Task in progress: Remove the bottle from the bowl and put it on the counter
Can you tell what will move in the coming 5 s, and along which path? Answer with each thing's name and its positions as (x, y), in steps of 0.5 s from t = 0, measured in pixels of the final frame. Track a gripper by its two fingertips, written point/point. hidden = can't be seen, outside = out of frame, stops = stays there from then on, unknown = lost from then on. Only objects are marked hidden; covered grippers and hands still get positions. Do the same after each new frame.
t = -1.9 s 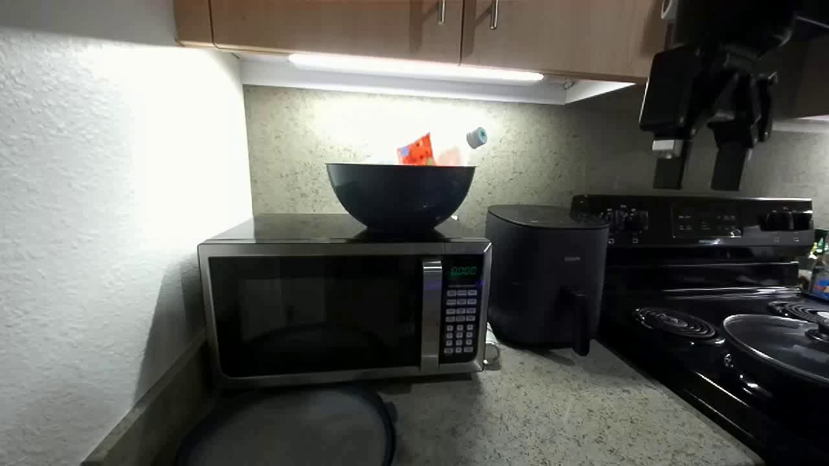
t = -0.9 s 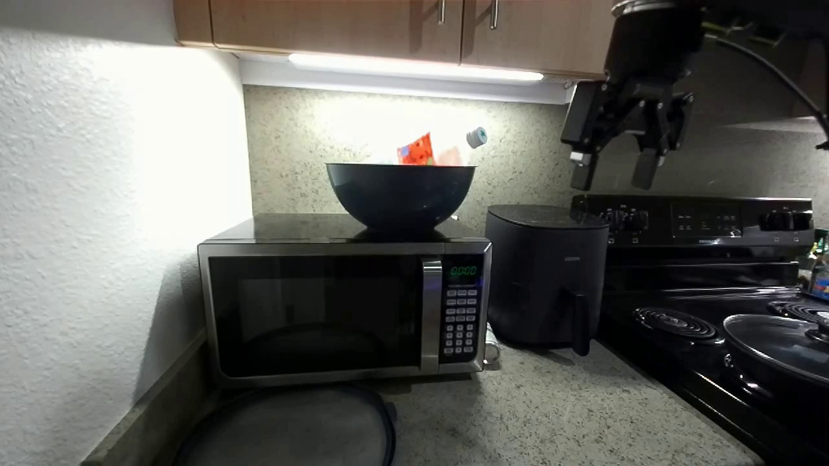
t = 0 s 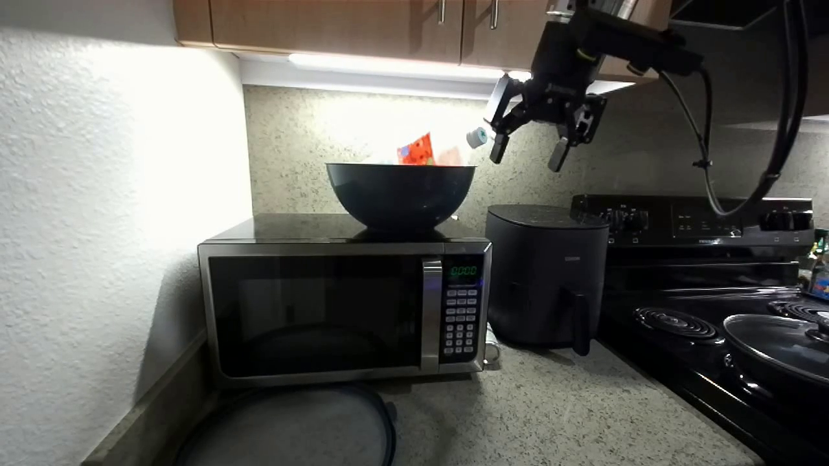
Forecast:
clear plastic bottle with red label: (416, 168) (416, 168) (416, 168) (416, 168) (416, 168) (416, 168) (414, 168) (408, 169) (443, 149) (488, 124) (514, 118)
gripper: (552, 170)/(499, 162) (510, 154)/(463, 135) (509, 154)/(462, 136) (499, 151)/(454, 137) (498, 140)/(456, 125) (498, 142)/(455, 127) (477, 153)/(448, 144) (463, 153)/(448, 148) (464, 114)/(448, 108) (517, 80)/(498, 73) (560, 83)/(539, 77)

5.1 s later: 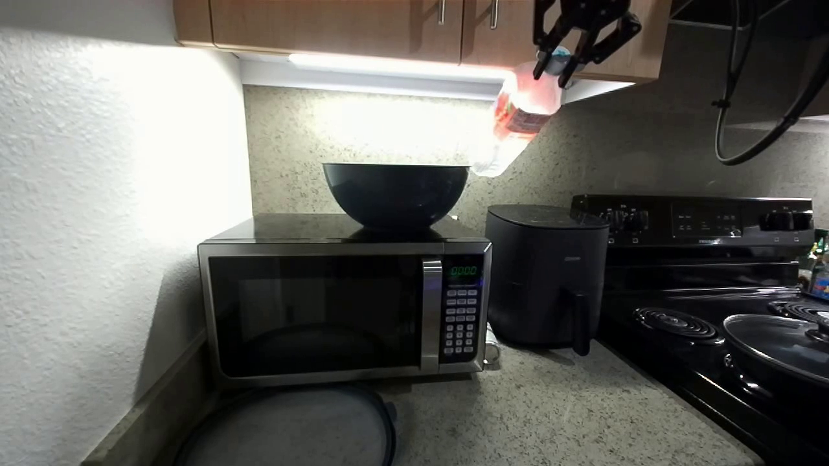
clear plastic bottle with red label: (517, 119) (516, 149) (526, 171) (531, 182) (544, 249) (537, 273) (529, 297) (529, 321) (541, 344) (551, 353) (561, 356)
gripper: (560, 84)/(539, 77) (562, 107)/(539, 102) (573, 125)/(548, 121) (578, 138)/(552, 134) (596, 200)/(567, 196) (601, 209)/(572, 205) (591, 228)/(560, 222) (583, 248)/(552, 241) (600, 263)/(568, 257) (613, 278)/(582, 270) (608, 275)/(579, 269)

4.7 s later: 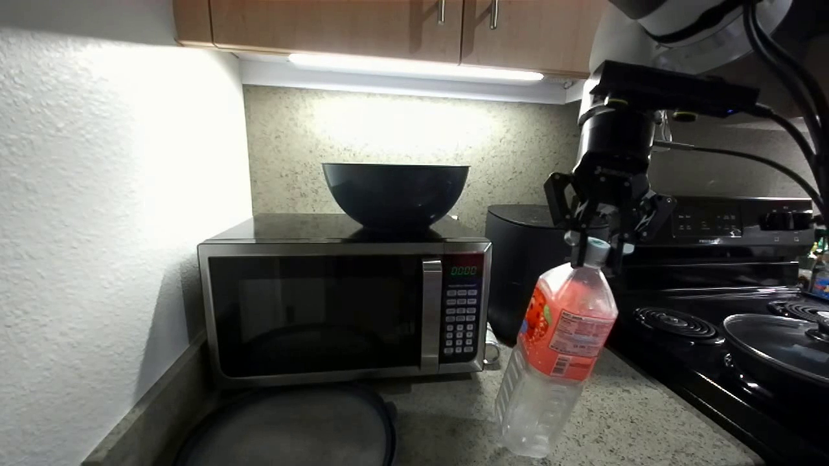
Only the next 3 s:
gripper: (610, 276)/(580, 269) (608, 278)/(579, 273) (605, 289)/(576, 285) (611, 289)/(565, 282) (628, 284)/(550, 272) (621, 276)/(543, 264) (608, 210)/(527, 192)

